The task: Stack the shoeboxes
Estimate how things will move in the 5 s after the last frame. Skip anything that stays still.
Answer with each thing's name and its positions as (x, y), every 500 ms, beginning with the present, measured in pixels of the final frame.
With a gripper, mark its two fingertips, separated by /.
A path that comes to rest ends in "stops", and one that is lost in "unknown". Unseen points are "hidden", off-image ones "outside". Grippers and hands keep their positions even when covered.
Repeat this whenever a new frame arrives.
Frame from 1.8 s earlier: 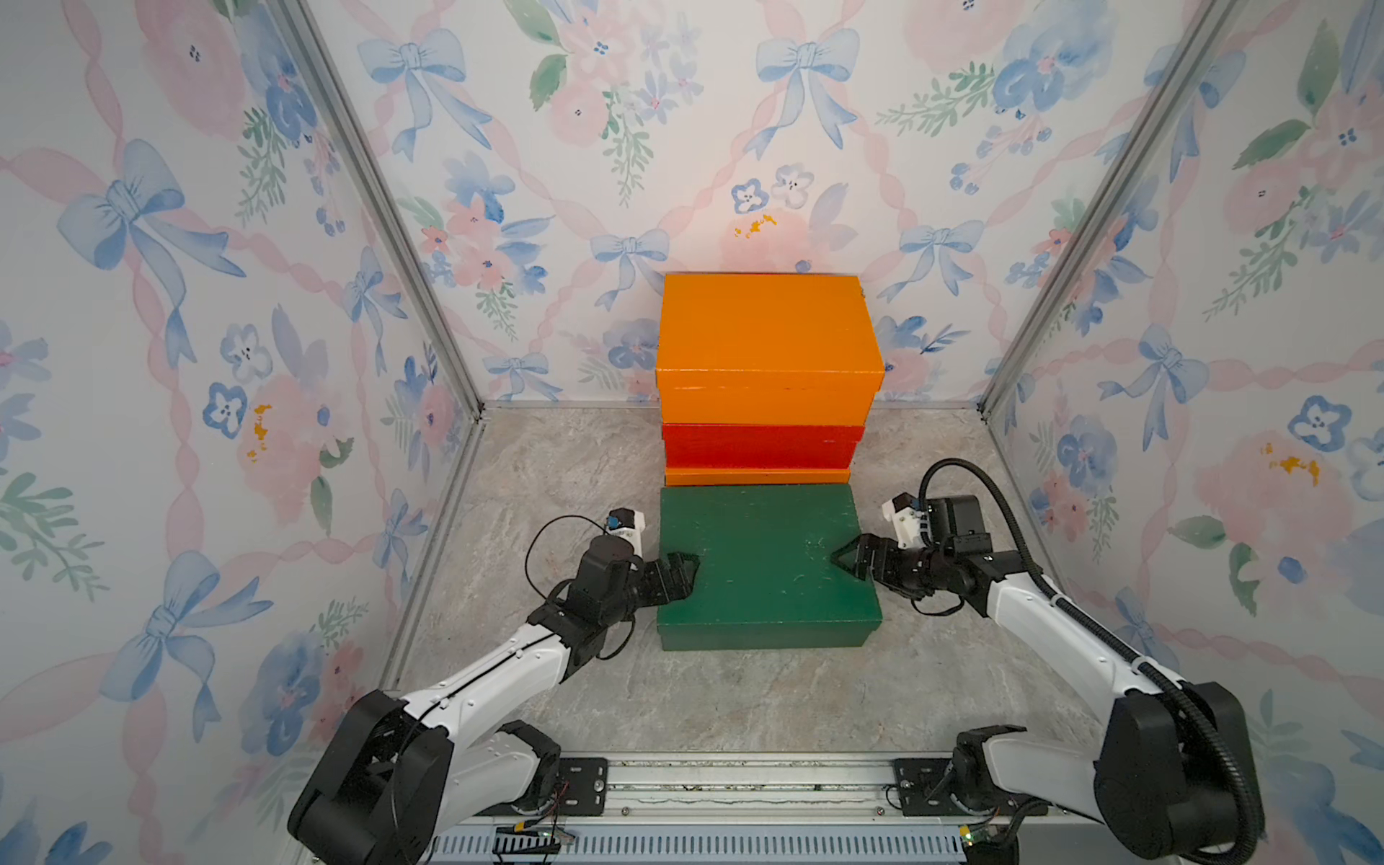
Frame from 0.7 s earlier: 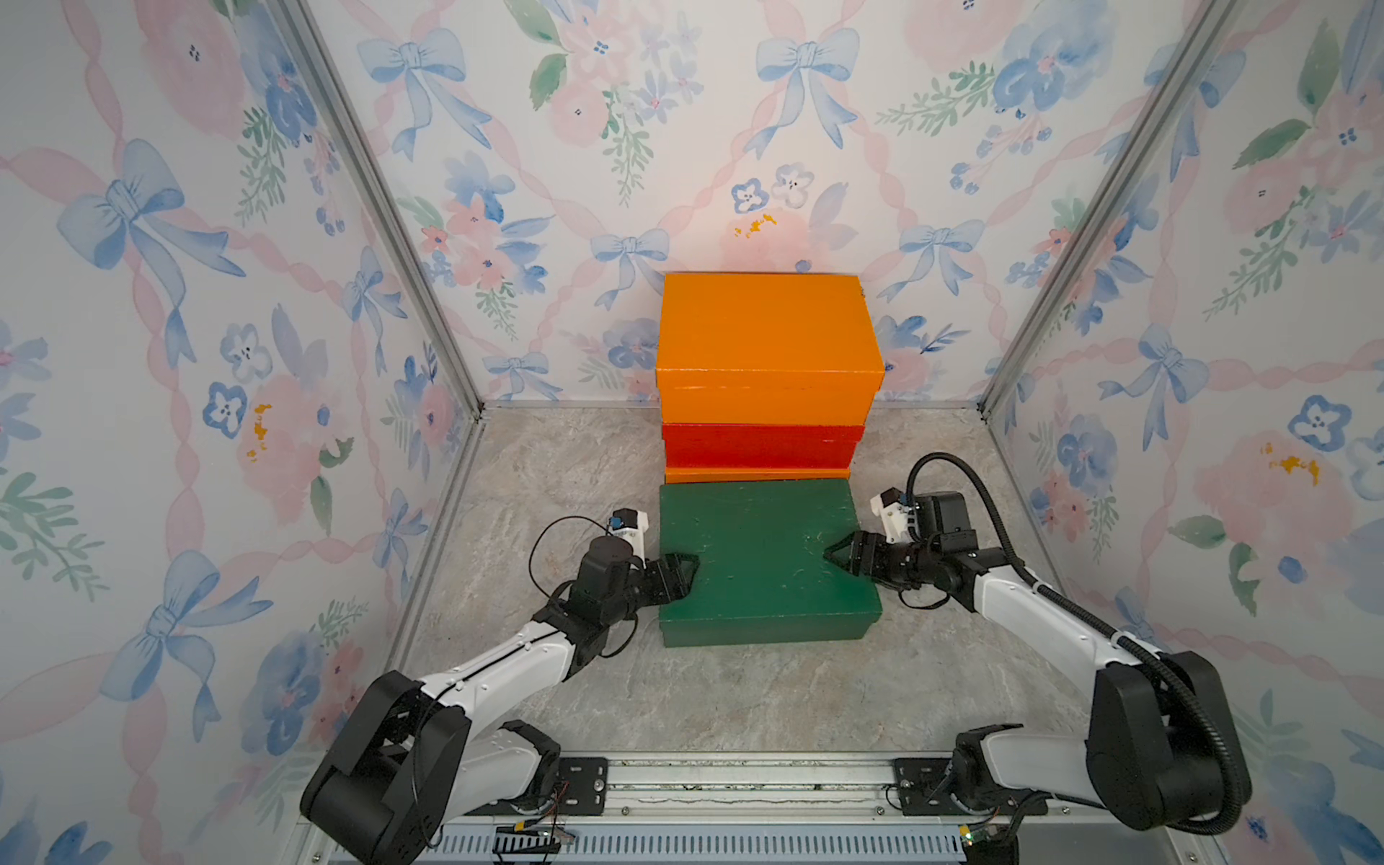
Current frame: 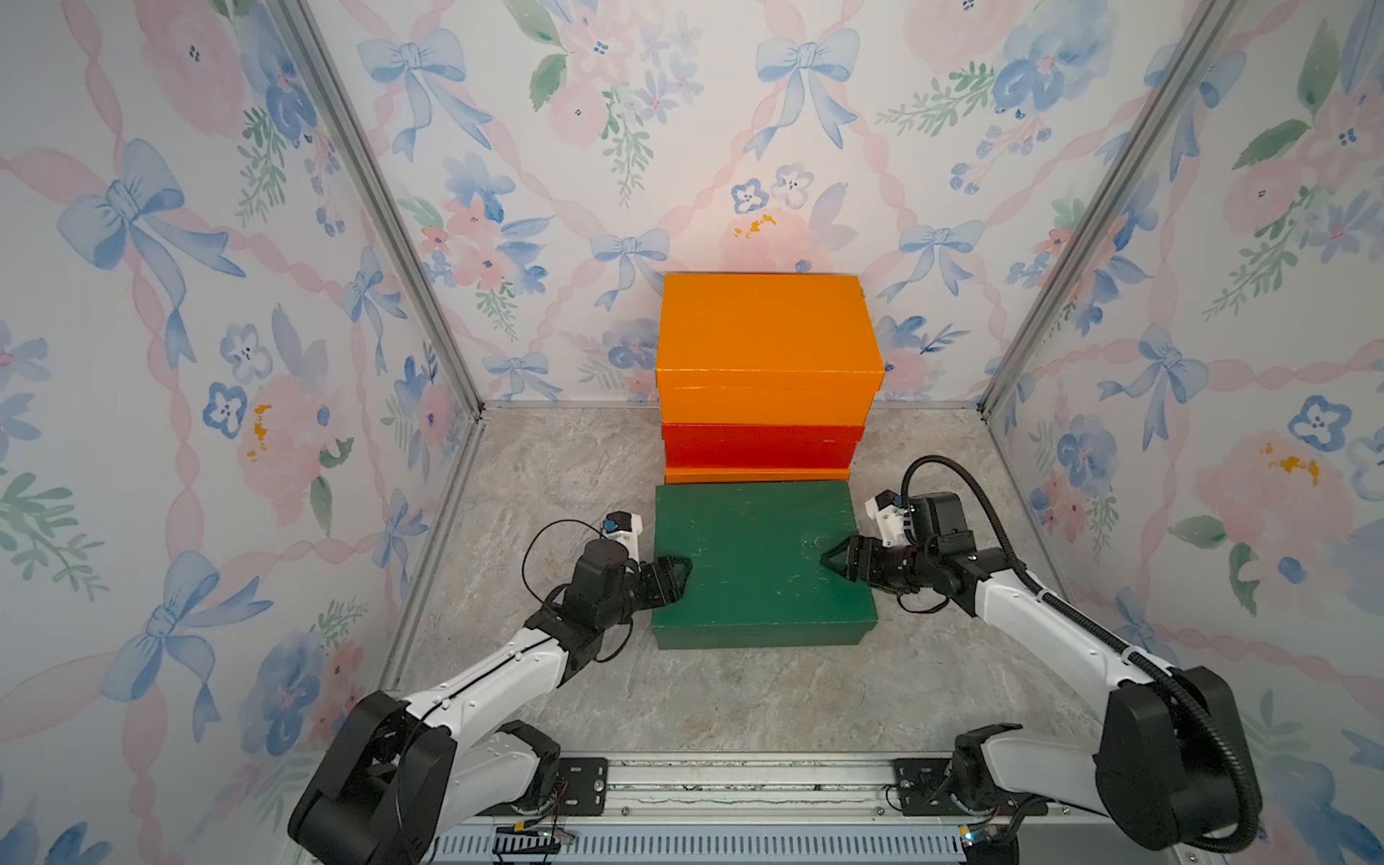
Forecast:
green shoebox: (761, 564) (757, 558) (759, 543) (764, 530) (767, 515) (769, 498) (771, 482) (775, 463) (779, 442) (781, 422) (784, 402)
robot's left gripper: (660, 570)/(691, 564) (655, 564)/(686, 558) (656, 551)/(689, 545) (657, 540)/(690, 535) (656, 527)/(689, 523) (655, 513)/(690, 509) (656, 494)/(691, 491) (655, 478)/(692, 475) (656, 459)/(693, 456) (658, 441)/(696, 438) (661, 425)/(700, 422)
robot's right gripper: (822, 560)/(851, 570) (819, 560)/(848, 568) (825, 549)/(856, 556) (831, 538)/(862, 545) (834, 528)/(865, 533) (839, 513)/(871, 517) (847, 492)/(879, 495) (851, 478)/(885, 480) (855, 456)/(889, 459) (858, 434)/(893, 437) (857, 417)/(894, 421)

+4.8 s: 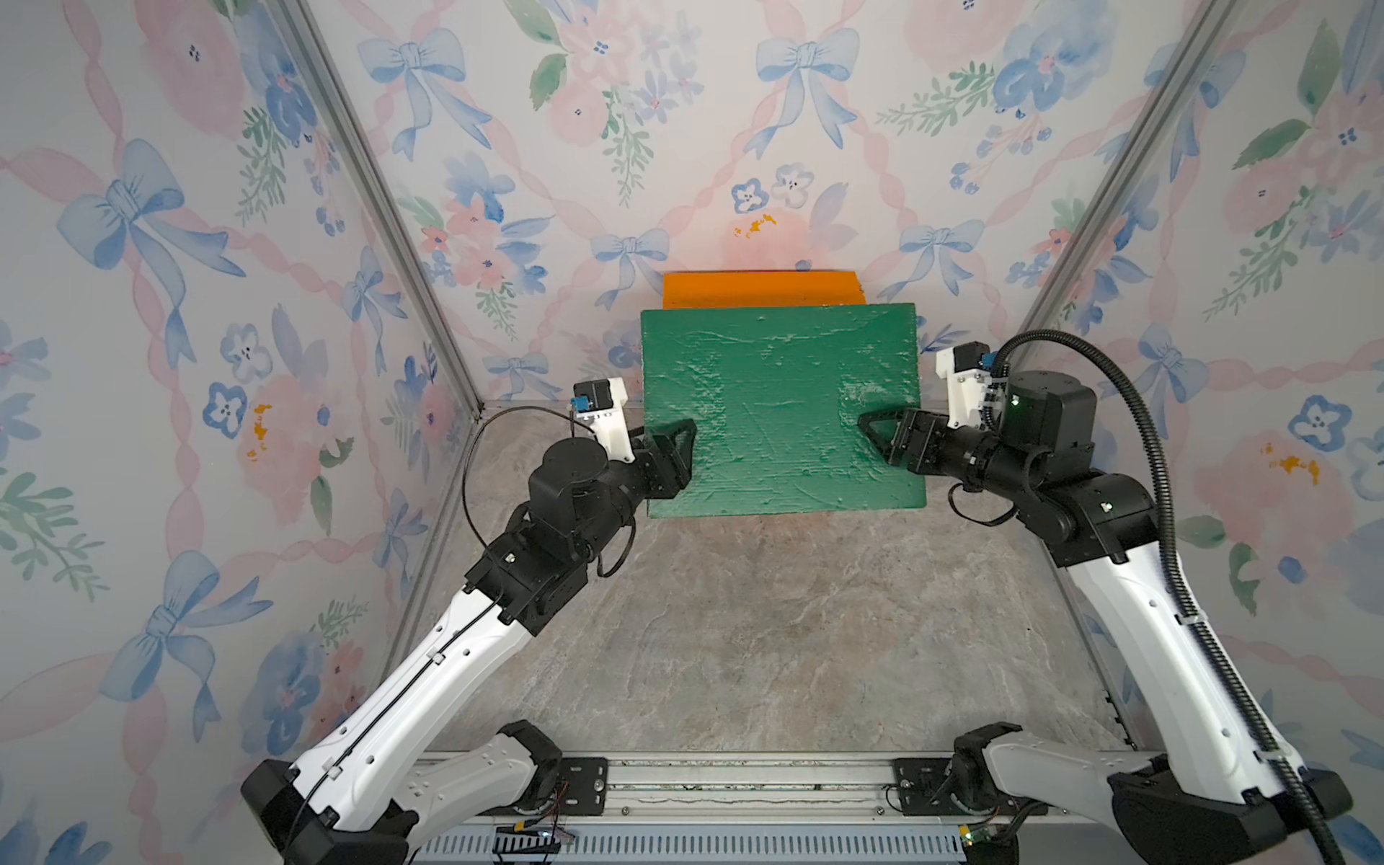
green shoebox: (783, 409) (787, 391) (789, 374) (791, 355) (792, 335) (792, 315) (791, 299) (790, 283) (789, 271) (794, 246) (796, 234)
robot's left gripper: (659, 430)/(698, 427) (664, 416)/(703, 413) (666, 397)/(707, 393) (666, 380)/(708, 374) (666, 357)/(707, 351) (664, 338)/(705, 332) (668, 321)/(708, 314) (668, 307)/(707, 299) (667, 294)/(707, 286) (665, 271)/(705, 263) (669, 258)/(708, 250)
robot's right gripper: (858, 422)/(894, 426) (859, 405)/(896, 410) (864, 383)/(901, 389) (864, 368)/(901, 374) (866, 345)/(902, 353) (864, 328)/(899, 338) (867, 305)/(902, 317) (865, 289)/(898, 304) (865, 278)/(896, 295) (873, 260)/(903, 277) (880, 236)/(907, 256)

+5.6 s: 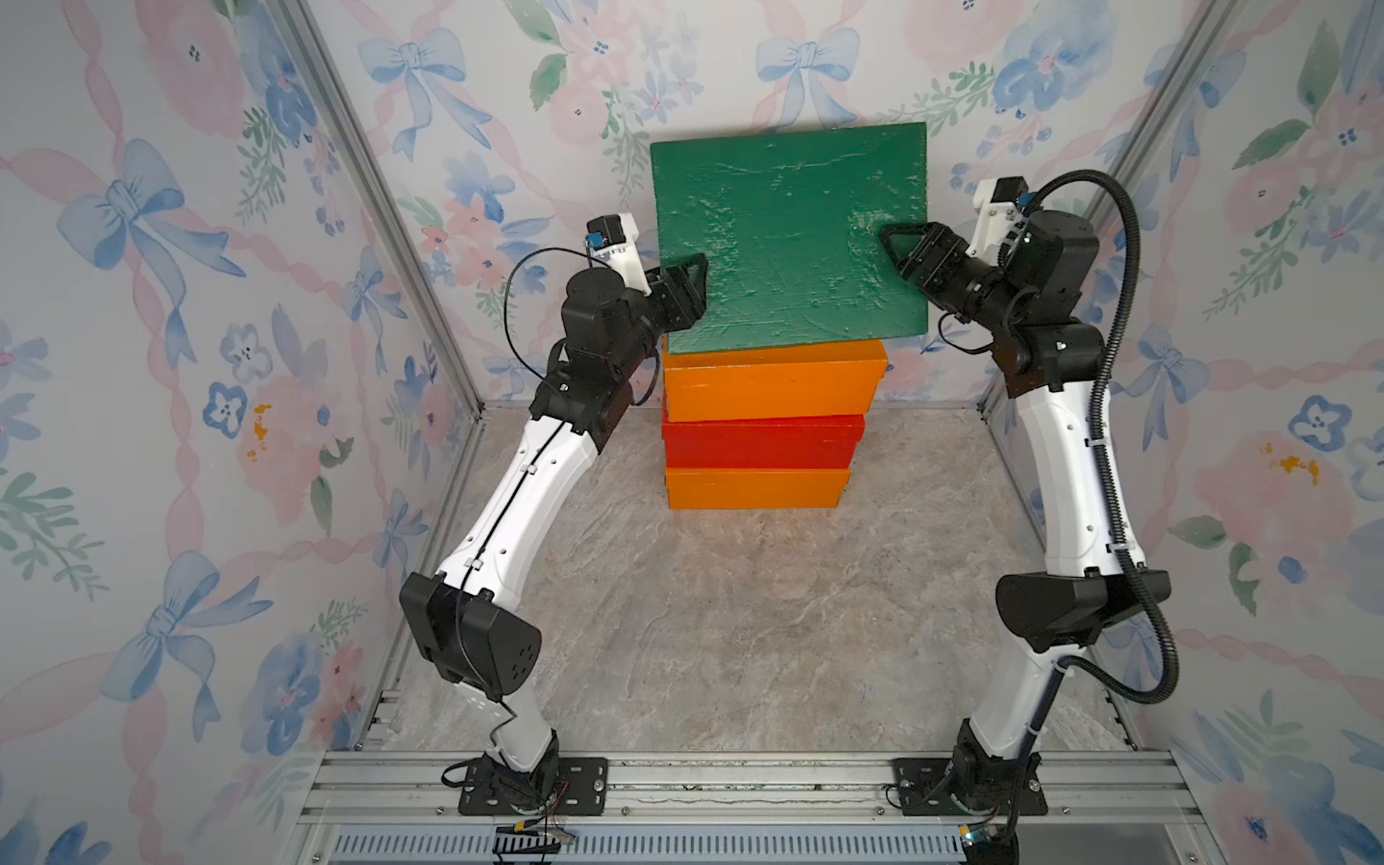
green shoebox: (794, 238) (787, 240) (785, 240) (785, 240) (778, 242) (778, 245) (778, 247) (778, 275) stops
robot's right gripper: (880, 232)/(904, 254) (874, 235)/(897, 258) (875, 236)/(895, 258) (878, 237)/(895, 261) (874, 238)/(888, 262) (876, 239)/(889, 264) (881, 240)/(893, 267) (883, 253)/(895, 281) stops

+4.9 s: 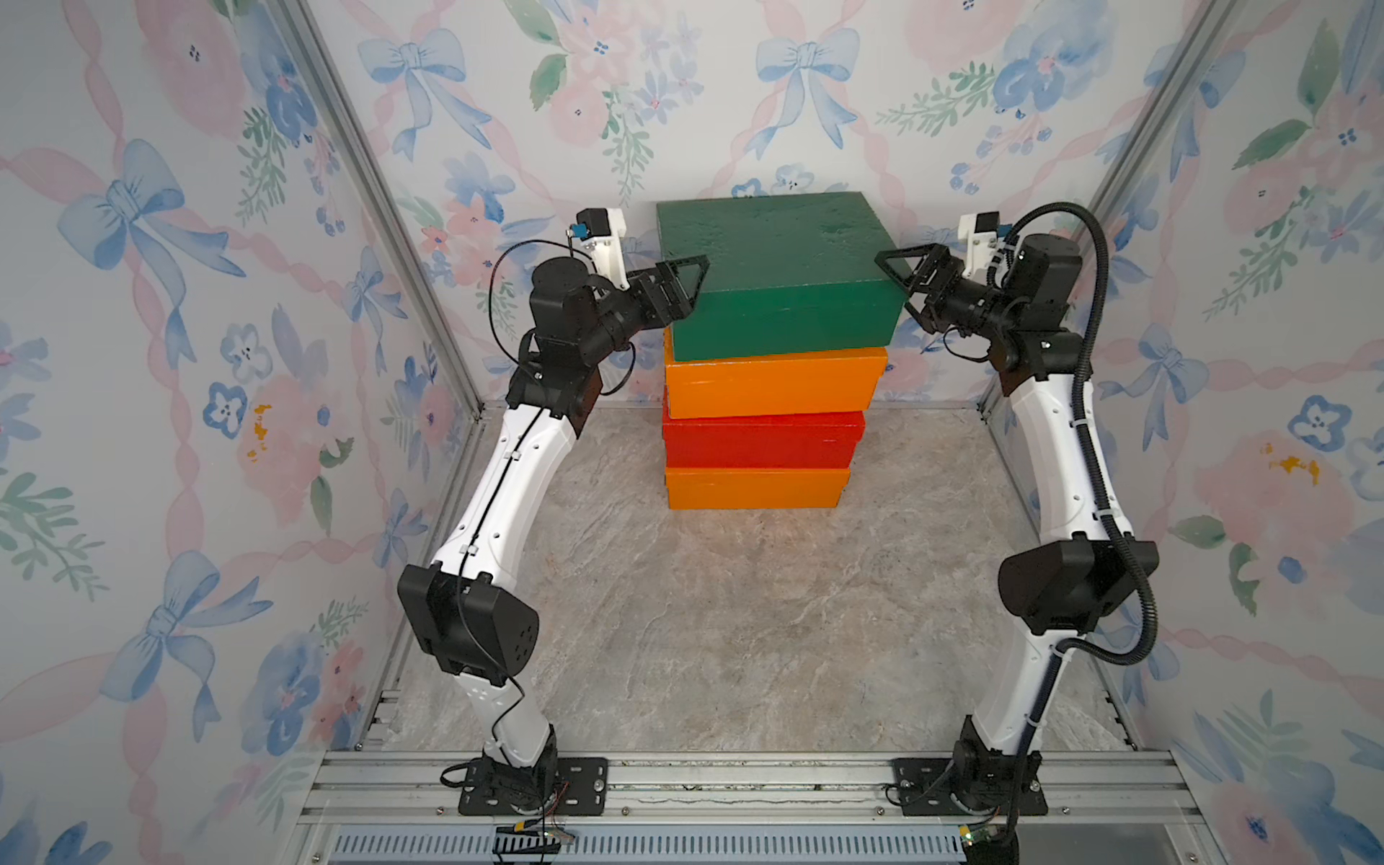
robot's left gripper: (664, 271)/(705, 260) (667, 272)/(710, 261) (656, 275)/(698, 263) (654, 281)/(696, 269) (656, 285)/(698, 273) (638, 285)/(683, 272) (609, 317)/(653, 300) (598, 360)/(628, 338) (615, 368)/(635, 349) (634, 378)/(650, 363) (645, 383)/(661, 368)
robot's right gripper: (880, 256)/(894, 287) (879, 262)/(895, 292) (871, 268)/(888, 296) (867, 271)/(884, 299) (873, 269)/(889, 298) (881, 271)/(897, 300) (917, 284)/(926, 316) (914, 305)/(912, 340) (900, 323)/(897, 357) (896, 341)/(894, 363) (884, 347)/(883, 364)

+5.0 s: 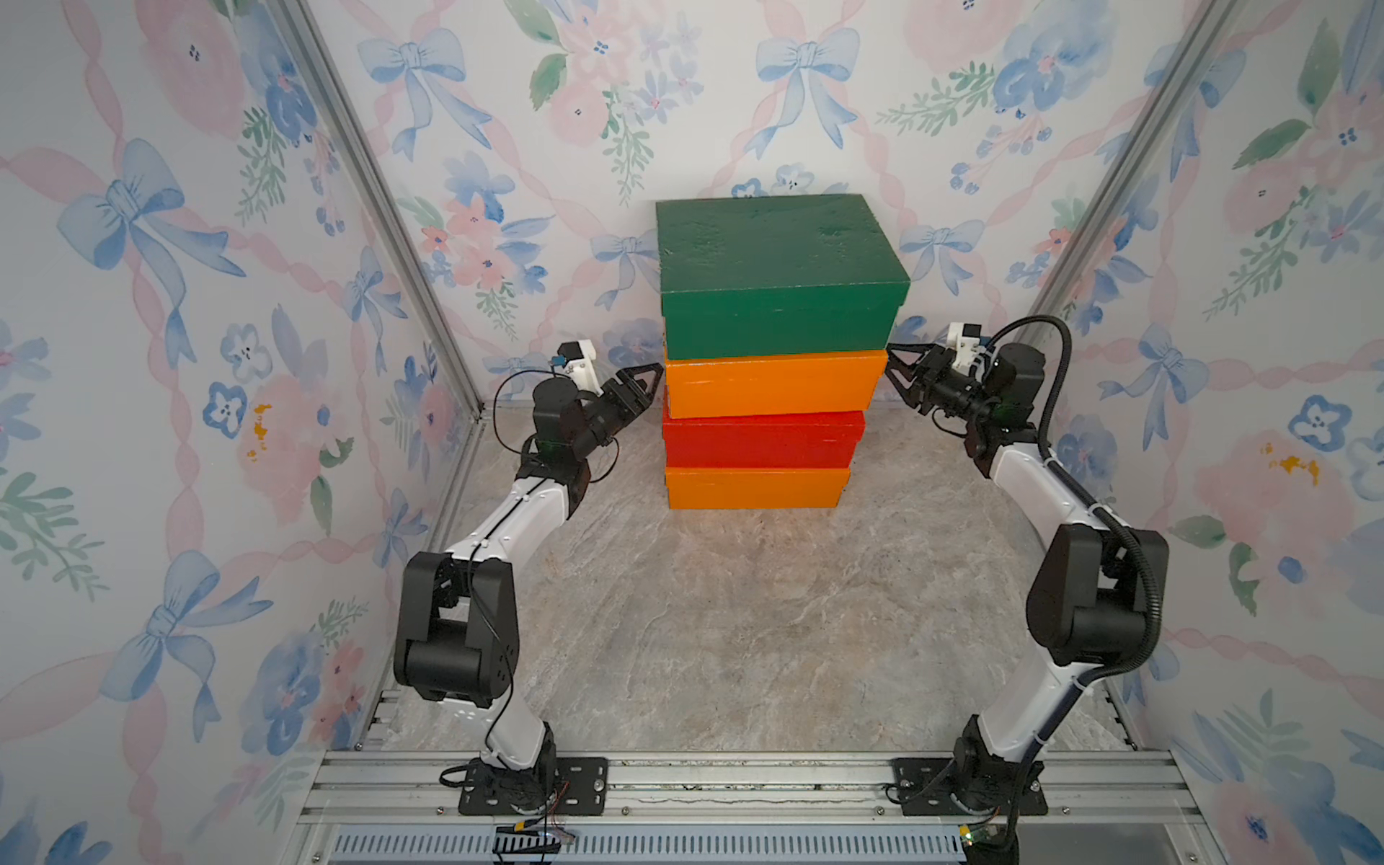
robot's right gripper: (884, 347)/(883, 364) (880, 354)/(880, 370) (872, 359)/(874, 374) (864, 364)/(867, 379) (864, 369)/(868, 384) (865, 372)/(868, 387) (866, 373)/(870, 388) (867, 374)/(871, 389) (869, 375)/(874, 392) stops

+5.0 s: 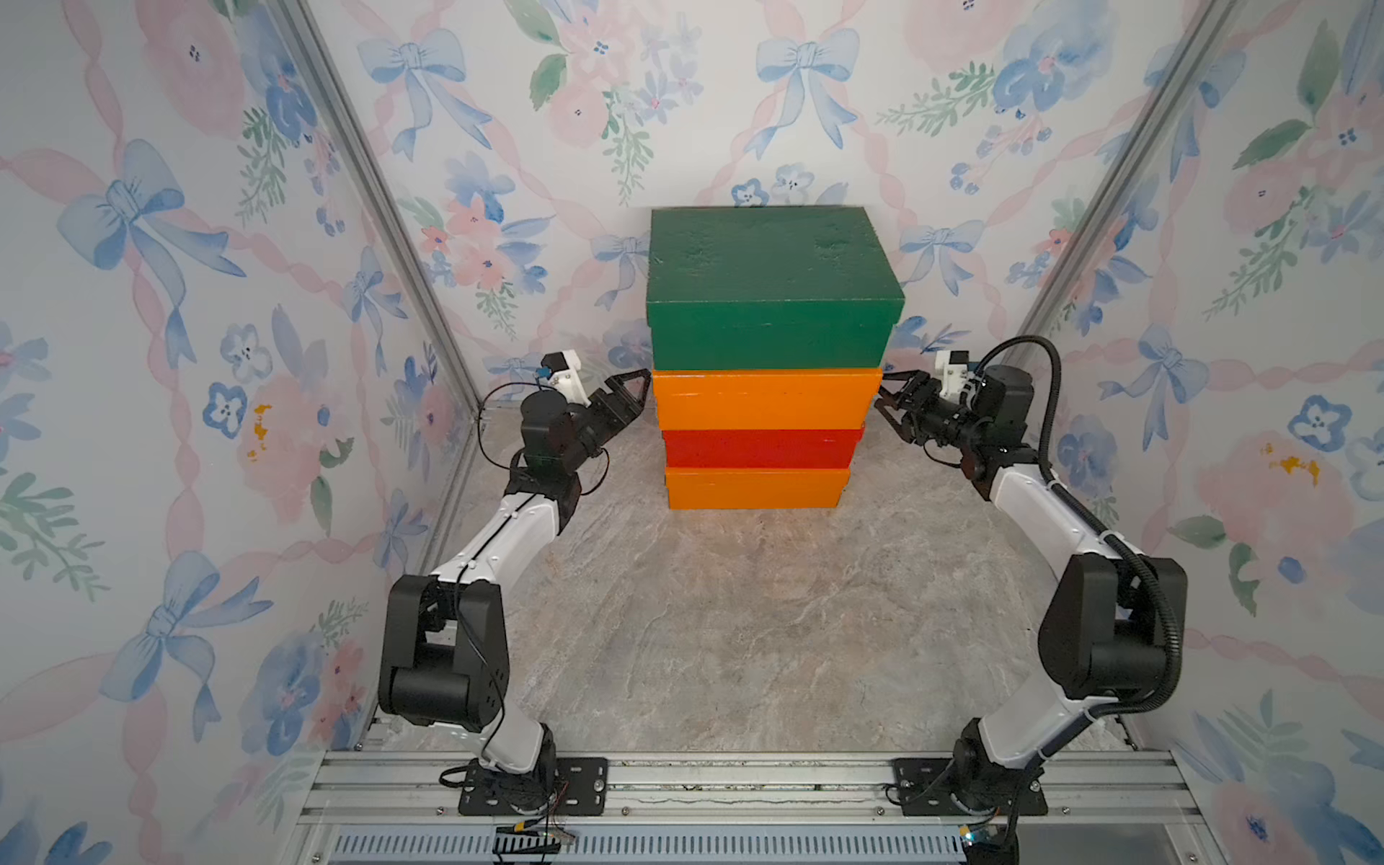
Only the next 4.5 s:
robot's left gripper: (629, 392)/(649, 374) (630, 394)/(650, 375) (632, 391)/(652, 373) (635, 386)/(655, 368) (635, 383)/(655, 364) (632, 384)/(655, 363) (616, 383)/(640, 360) (593, 401)/(620, 377) (566, 444)/(612, 425) (559, 505)/(614, 493)
robot's right gripper: (870, 378)/(876, 401) (871, 378)/(877, 401) (871, 376)/(876, 400) (872, 376)/(878, 399) (872, 375)/(878, 399) (874, 373)/(882, 406) (877, 374)/(885, 407) (905, 386)/(917, 422) (924, 430)/(955, 459) (921, 496)/(964, 521)

